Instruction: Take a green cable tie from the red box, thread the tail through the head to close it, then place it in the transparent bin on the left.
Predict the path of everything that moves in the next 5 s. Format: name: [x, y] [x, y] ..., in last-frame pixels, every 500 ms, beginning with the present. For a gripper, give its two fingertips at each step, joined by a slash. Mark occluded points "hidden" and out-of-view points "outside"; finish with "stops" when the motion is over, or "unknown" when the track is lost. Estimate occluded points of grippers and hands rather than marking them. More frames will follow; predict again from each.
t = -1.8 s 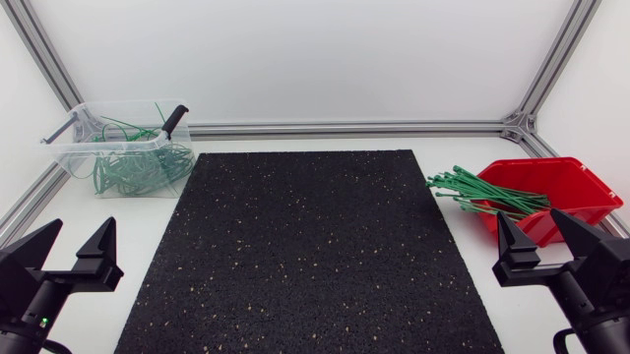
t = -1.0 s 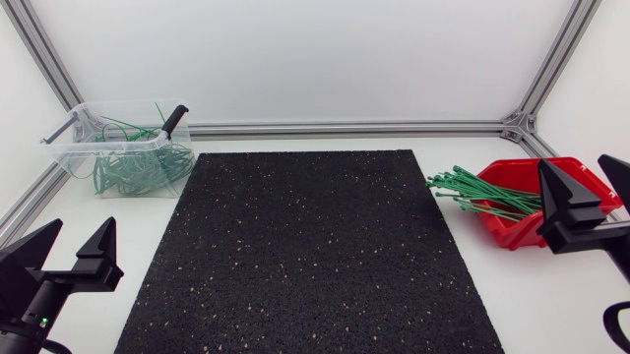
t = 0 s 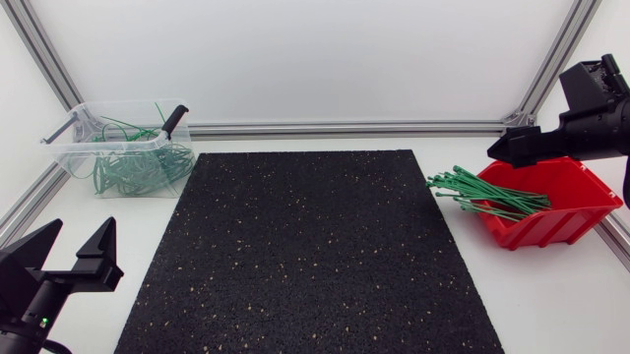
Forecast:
green cable tie: [503, 210] [503, 210] [503, 210] [503, 210] [503, 210] [504, 212] [509, 205] [504, 191] [467, 204] [422, 223] [381, 243]
robot's left gripper: [63, 221]/[120, 219] [64, 221]/[120, 219] [64, 221]/[120, 219] [65, 221]/[121, 220] [65, 221]/[121, 220] [65, 221]/[122, 220] [66, 221]/[123, 220] [71, 219]/[127, 220] [78, 196]/[130, 198] [167, 176]/[204, 187] [242, 185]/[267, 211]
robot's right gripper: [483, 155]/[529, 147] [481, 207]/[501, 181] [477, 220]/[476, 186] [467, 227]/[462, 203] [462, 227]/[459, 214] [466, 221]/[465, 217] [475, 201]/[475, 201] [463, 168]/[463, 168] [419, 160]/[419, 160] [369, 140]/[369, 140] [341, 183]/[341, 183]

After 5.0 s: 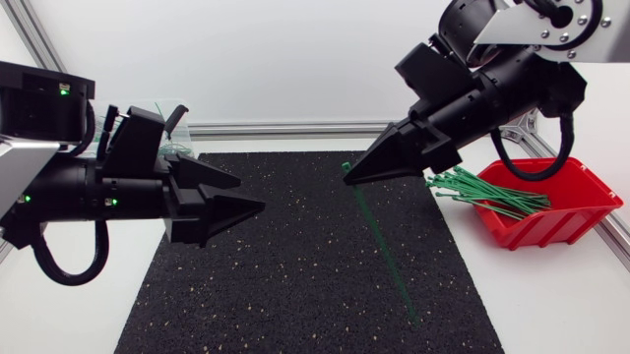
green cable tie: [381, 243] [367, 247] [353, 250] [345, 252] [344, 247] [344, 243] [345, 239] [344, 235] [337, 232] [330, 229] [326, 227]
robot's left gripper: [242, 185]/[267, 211] [289, 190]/[310, 217] [305, 182]/[326, 207] [321, 183]/[339, 202] [335, 176]/[353, 195] [340, 174]/[350, 183] [341, 167]/[347, 171] [342, 163]/[343, 164] [339, 162]/[339, 162] [325, 157]/[325, 157] [319, 154]/[319, 154]
robot's right gripper: [341, 183]/[341, 183] [329, 177]/[329, 177] [319, 179]/[319, 179] [314, 173]/[314, 173] [314, 154]/[314, 154] [318, 148]/[318, 148] [321, 145]/[321, 145] [321, 145]/[321, 145] [323, 143]/[323, 143] [331, 152]/[330, 150] [311, 174]/[312, 171]

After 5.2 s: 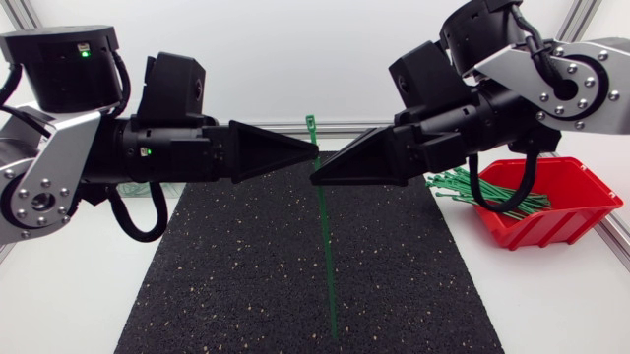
green cable tie: [326, 227] [327, 235] [327, 231] [328, 224] [321, 225] [321, 225] [322, 225] [308, 219] [291, 211] [271, 224] [261, 239]
robot's left gripper: [319, 155]/[319, 155] [312, 134]/[314, 134] [309, 119]/[313, 118] [316, 123]/[322, 123] [319, 124]/[325, 123] [321, 123]/[324, 123] [321, 121]/[322, 121] [316, 121]/[317, 121] [298, 134]/[298, 134] [282, 147]/[282, 147] [273, 162]/[273, 162]
robot's right gripper: [306, 181]/[307, 179] [306, 183]/[306, 183] [308, 176]/[308, 176] [308, 160]/[308, 160] [303, 164]/[303, 164] [304, 162]/[304, 162] [304, 163]/[304, 163] [304, 162]/[304, 161] [322, 183]/[331, 173] [320, 205]/[329, 178] [291, 224]/[293, 174]

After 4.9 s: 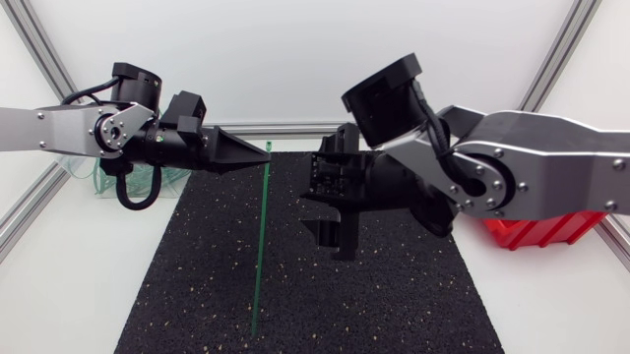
green cable tie: [262, 238] [259, 244] [259, 247] [259, 250] [260, 252] [260, 252] [256, 250] stops
robot's left gripper: [271, 161]/[271, 161] [268, 167]/[268, 167] [268, 172]/[268, 172] [268, 173]/[268, 173] [270, 176]/[270, 176] [269, 176]/[269, 176] [266, 173]/[266, 173] stops
robot's right gripper: [301, 224]/[305, 175] [276, 242]/[268, 193] [274, 270]/[252, 233] [270, 270]/[239, 251] [271, 269]/[239, 262] [264, 292]/[230, 290] [256, 316]/[228, 317] [252, 318]/[232, 319] [247, 314]/[238, 314] [251, 304]/[243, 303] [254, 305]/[246, 305]

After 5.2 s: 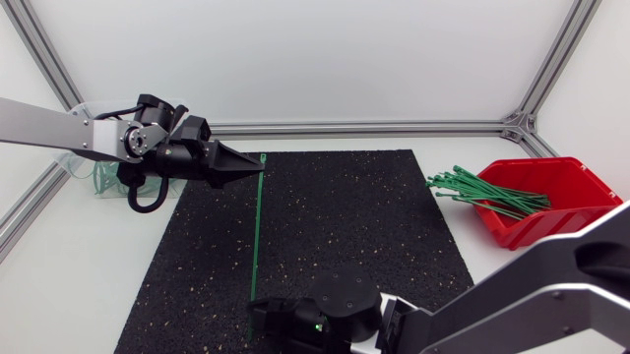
green cable tie: [257, 246] [257, 246] [257, 244] [258, 238] [260, 236] [265, 234] [271, 227] [284, 221] [298, 222] [293, 215] [281, 202]
robot's left gripper: [265, 170]/[265, 170] [265, 170]/[265, 170] [266, 169]/[266, 169] [269, 163]/[269, 163] [269, 158]/[269, 158] [269, 158]/[269, 158] [260, 148]/[260, 148] [277, 145]/[277, 145] [305, 155]/[305, 155] [280, 157]/[280, 157] [271, 151]/[271, 151]
robot's right gripper: [254, 307]/[246, 307] [253, 309]/[246, 309] [253, 309]/[246, 309] [255, 309]/[249, 309] [256, 309]/[250, 309] [254, 302]/[253, 302] [246, 266]/[246, 266] [268, 275]/[268, 275] [299, 274]/[299, 274] [297, 243]/[297, 243] [268, 205]/[268, 205]

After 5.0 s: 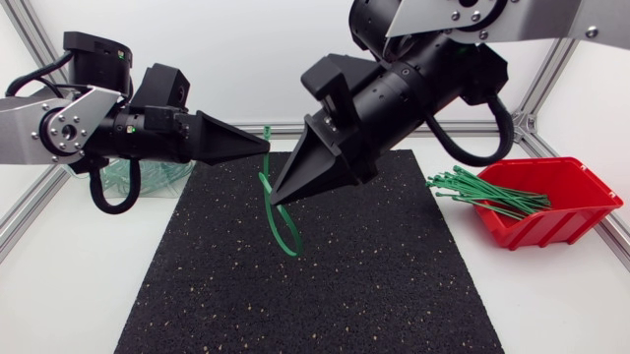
green cable tie: [281, 202] [282, 183] [281, 176] [281, 178] [285, 172] [285, 164] [287, 173] [287, 188] [285, 191] [285, 187] [285, 184]
robot's left gripper: [271, 151]/[271, 151] [276, 145]/[276, 145] [279, 148]/[279, 148] [282, 154]/[282, 154] [285, 157]/[285, 157] [284, 147]/[284, 147] [291, 145]/[291, 145] [285, 164]/[285, 164] stops
robot's right gripper: [268, 205]/[268, 205] [266, 164]/[266, 164] [260, 153]/[260, 153] [262, 148]/[262, 148] [269, 126]/[269, 126] [269, 124]/[269, 124] [270, 136]/[270, 136] [278, 158]/[278, 158] [275, 172]/[275, 172] [275, 159]/[275, 159] [286, 140]/[286, 140]

